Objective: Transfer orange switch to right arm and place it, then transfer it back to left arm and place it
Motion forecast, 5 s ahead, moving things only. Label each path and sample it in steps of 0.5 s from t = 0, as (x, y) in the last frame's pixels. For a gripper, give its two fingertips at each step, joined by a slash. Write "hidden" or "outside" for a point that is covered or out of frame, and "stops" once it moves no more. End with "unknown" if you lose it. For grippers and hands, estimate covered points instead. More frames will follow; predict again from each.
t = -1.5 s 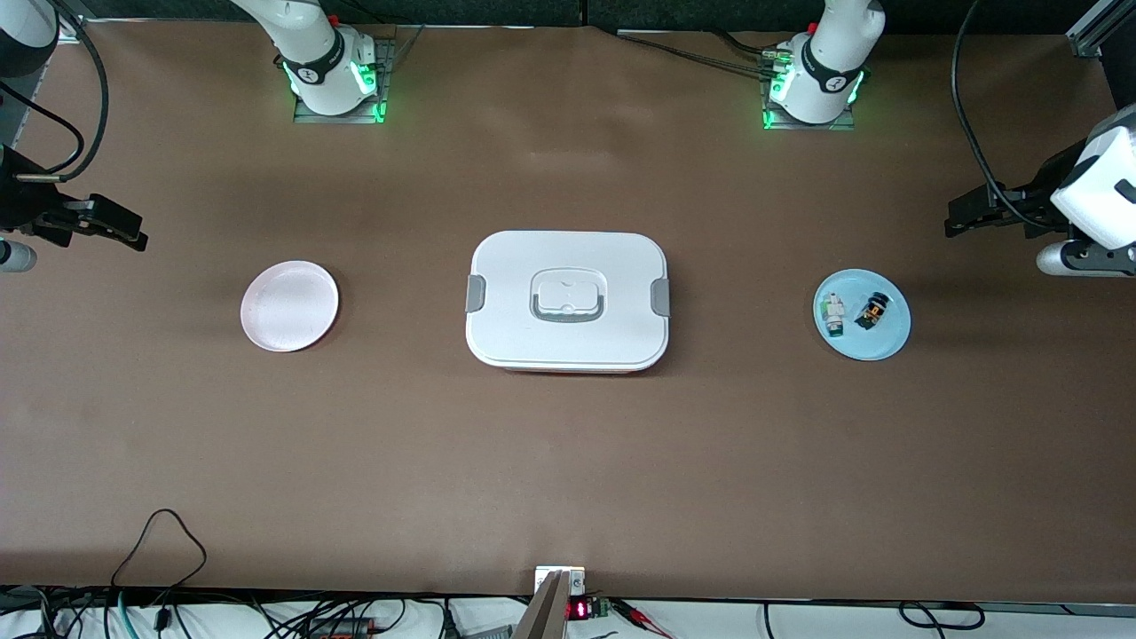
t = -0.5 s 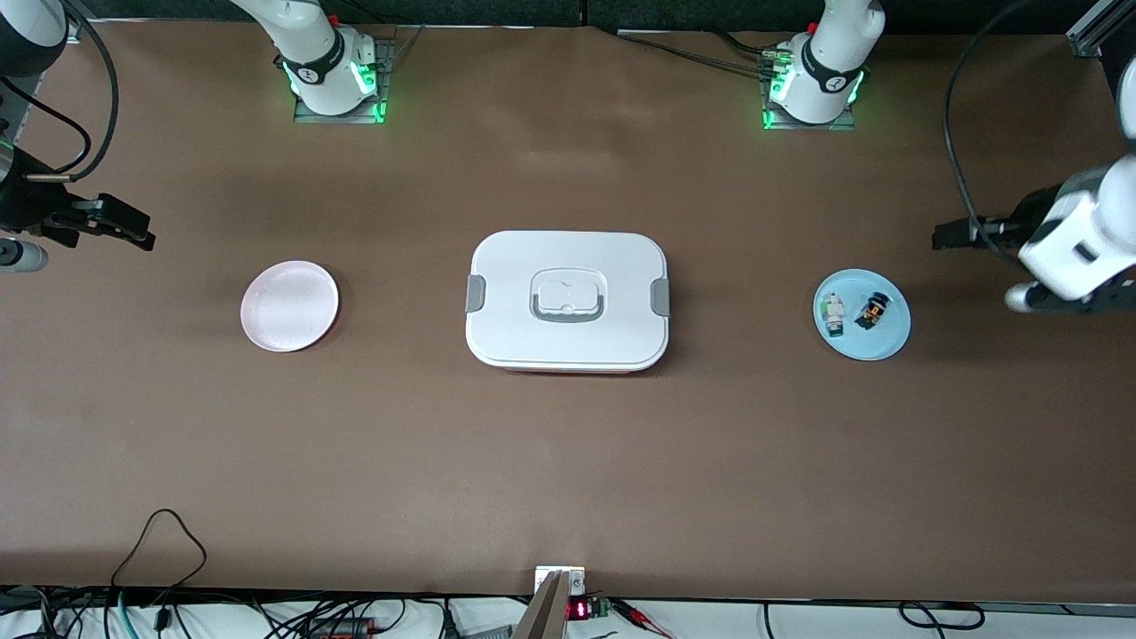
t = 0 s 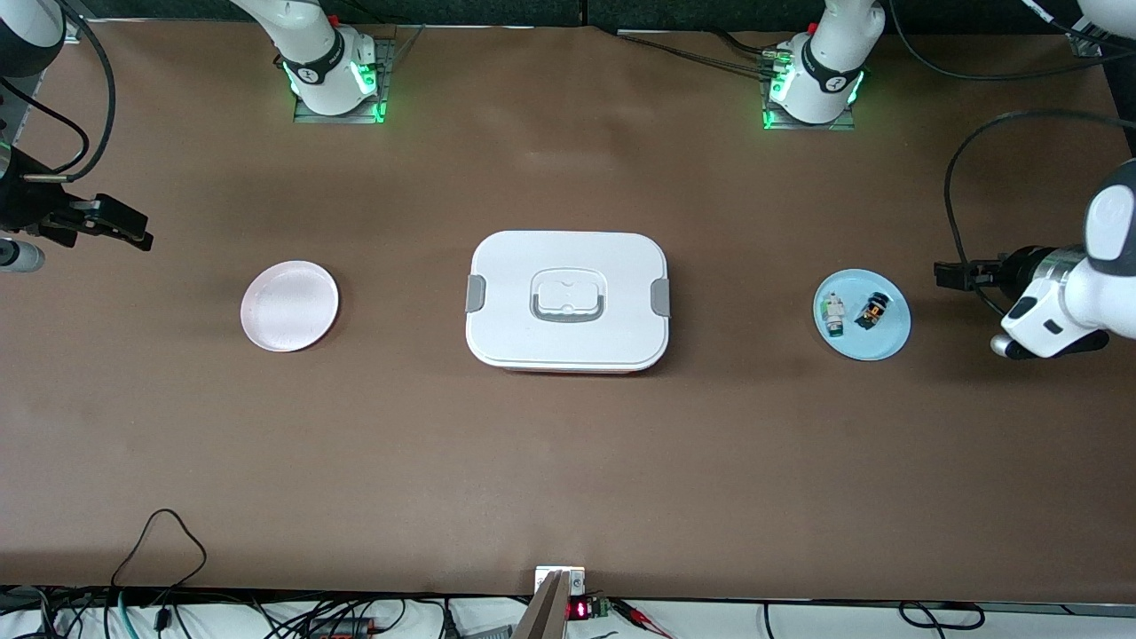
orange and black switch: (872, 311) (872, 311) (872, 311) (872, 311) (872, 313) (872, 314) (866, 313) (837, 308) (768, 268) (649, 182) (598, 162)
robot's left gripper: (937, 268)/(995, 260) (909, 313)/(954, 282) (886, 326)/(919, 292) (865, 331)/(894, 298) (857, 326)/(885, 294) (857, 324)/(880, 297) (857, 324)/(880, 301) (839, 309)/(871, 290) (756, 263)/(788, 239) (627, 191)/(657, 155) (582, 157)/(612, 113)
robot's right gripper: (77, 241)/(146, 244) (77, 241)/(146, 244) (91, 247)/(159, 250) (97, 251)/(164, 254) (98, 251)/(165, 254) (114, 256)/(181, 257) (121, 257)/(187, 258) (135, 260)/(201, 259) (163, 261)/(229, 257) (186, 253)/(242, 246) (255, 259)/(279, 246)

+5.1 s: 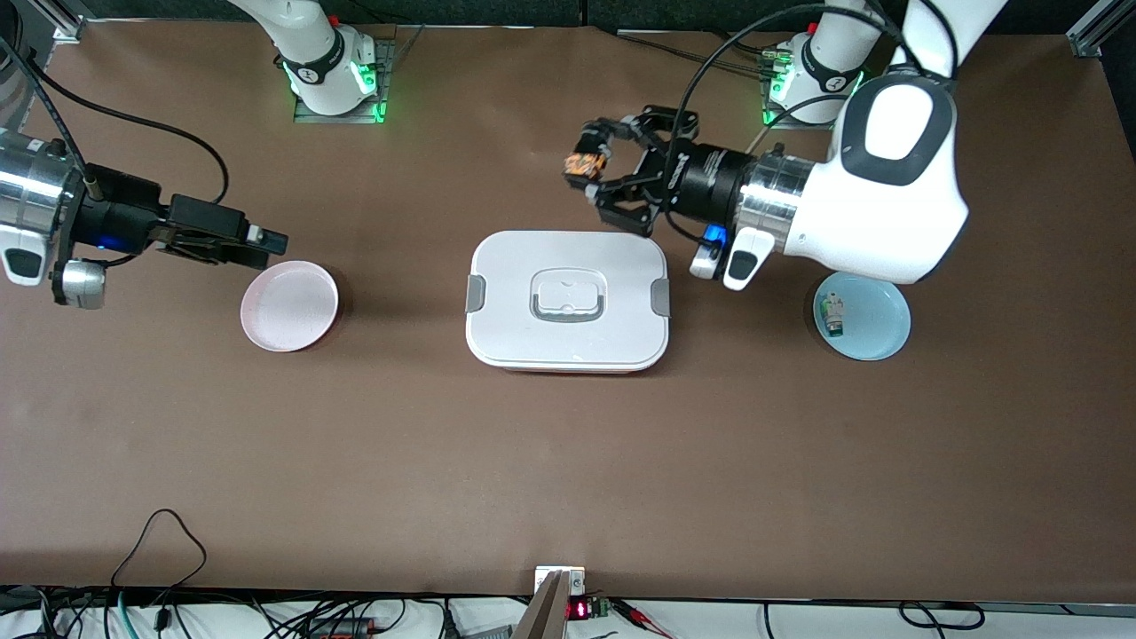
orange and black switch: (586, 158) (555, 170) (524, 182) stops
robot's left gripper: (571, 173)/(597, 125) (512, 204)/(529, 149) stops
robot's right gripper: (268, 261)/(286, 247) (332, 260)/(326, 239) (384, 268)/(359, 244) (461, 244)/(431, 217) (481, 235)/(453, 206) (524, 204)/(499, 172) (549, 194)/(528, 163) (530, 201)/(504, 168) (532, 201)/(511, 173) (533, 193)/(524, 180) (533, 192)/(524, 180)

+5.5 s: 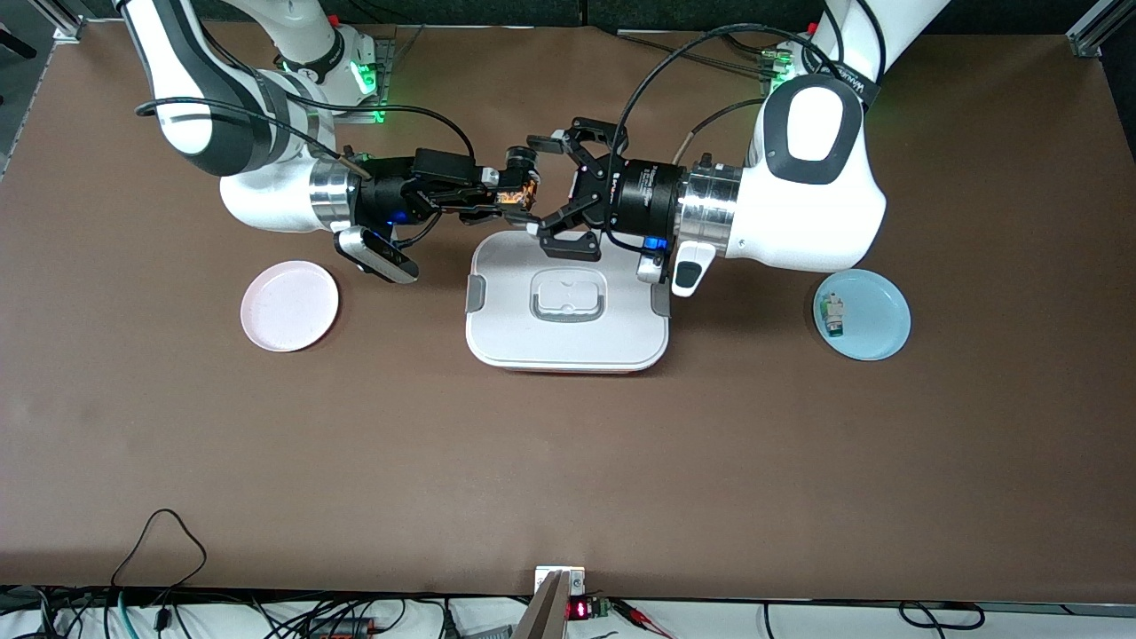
orange and black switch: (517, 185) (510, 189) (477, 211) (413, 247) (339, 269) (284, 283) (261, 295) (269, 300) (277, 295) (282, 295) (286, 299)
robot's left gripper: (507, 213)/(527, 145) (509, 217)/(530, 144) (519, 224)/(540, 154) (551, 219)/(584, 168) (615, 196)/(672, 184) (790, 200)/(858, 202) (871, 218)/(941, 223) (897, 226)/(968, 228) (918, 219)/(990, 216) (918, 218)/(989, 211) (964, 226)/(1033, 212)
robot's right gripper: (533, 193)/(524, 179) (529, 196)/(520, 182) (495, 222)/(489, 208) (418, 263)/(417, 252) (343, 288)/(351, 277) (277, 294)/(288, 279) (254, 308)/(261, 291) (266, 311)/(269, 294) (277, 303)/(280, 286) (280, 304)/(283, 288) (286, 309)/(289, 294)

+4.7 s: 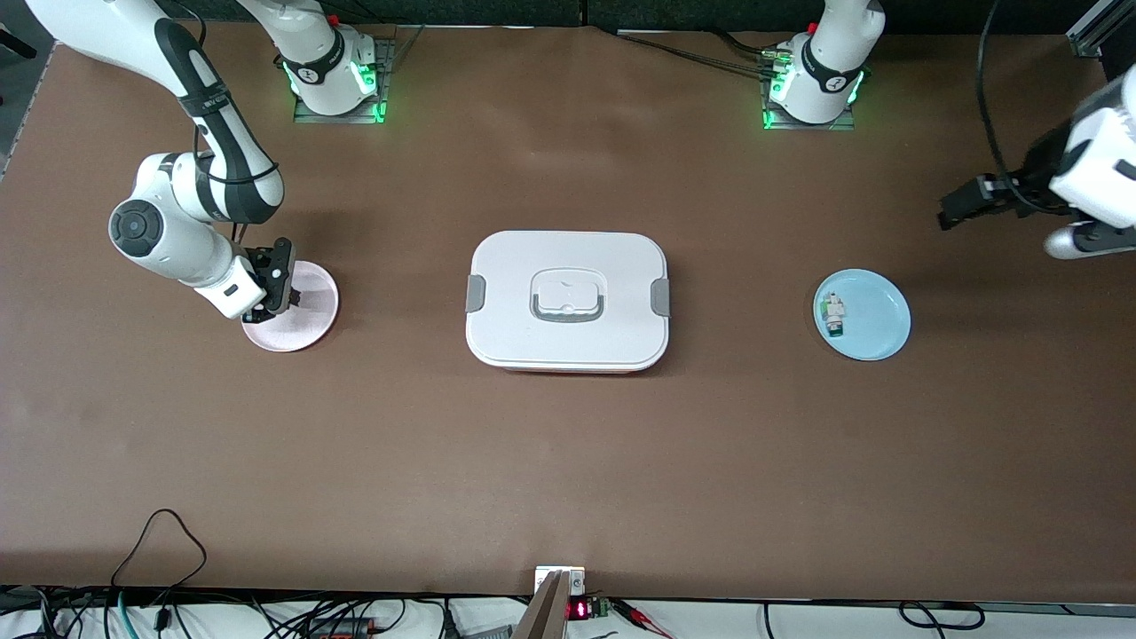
robot's left gripper: (939, 222)/(1010, 212) (957, 225)/(1026, 214) (911, 209)/(983, 205) (906, 209)/(978, 206) (905, 210)/(977, 209) (919, 221)/(994, 219) stops
robot's right gripper: (282, 307)/(285, 291) (288, 310)/(291, 295) (281, 323)/(289, 284) (259, 338)/(275, 293) (212, 341)/(242, 292) (200, 319)/(252, 287) (187, 261)/(244, 265) (59, 251)/(129, 263) (46, 241)/(116, 253) (97, 261)/(165, 263) (103, 266)/(171, 267)

